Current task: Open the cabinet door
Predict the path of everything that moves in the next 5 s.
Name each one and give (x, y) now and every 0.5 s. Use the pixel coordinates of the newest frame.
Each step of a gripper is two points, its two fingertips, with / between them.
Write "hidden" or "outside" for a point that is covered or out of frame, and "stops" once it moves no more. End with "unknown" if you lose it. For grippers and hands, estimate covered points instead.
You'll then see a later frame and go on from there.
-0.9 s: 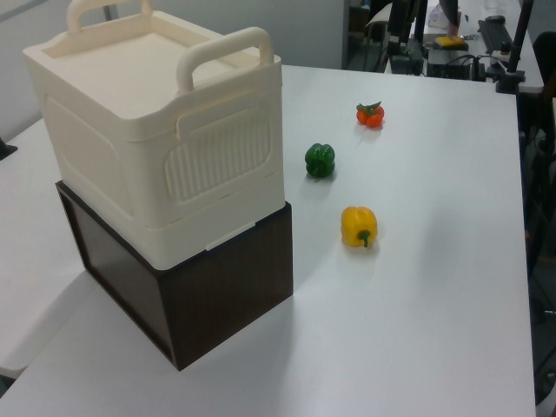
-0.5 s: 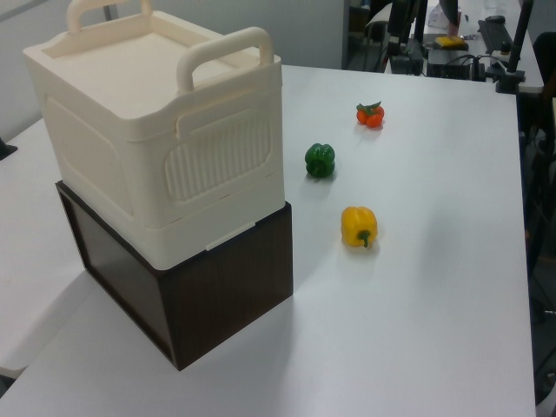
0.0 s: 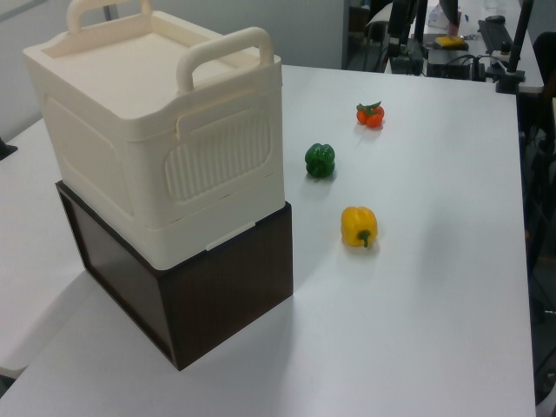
gripper: (401, 46)/(392, 58) (386, 54)/(396, 69) (352, 73)/(370, 87) (319, 94)/(331, 104) (293, 101)/(303, 109) (277, 103)/(285, 110) (266, 100)/(273, 108) (265, 107)/(270, 112) (266, 108)/(270, 111) (285, 99)/(289, 102) (298, 91)/(302, 94)

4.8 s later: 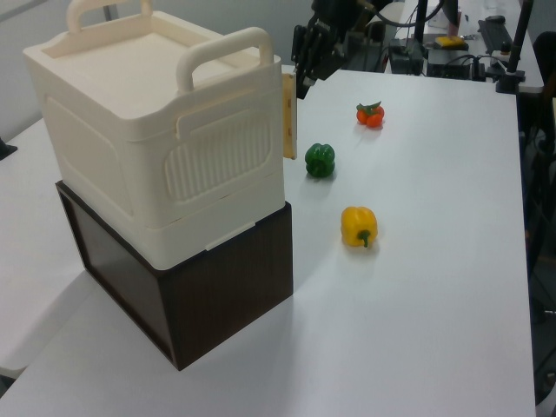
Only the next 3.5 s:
cream plastic cabinet door: (247, 101) (253, 93) (255, 84) (252, 75) (247, 70) stops
gripper: (294, 94)/(297, 97) (307, 83)/(310, 86) (314, 68)/(314, 68) (303, 55)/(303, 55) (291, 41)/(291, 43) (309, 19)/(309, 33) (377, 28)/(374, 37) (417, 35)/(410, 41)

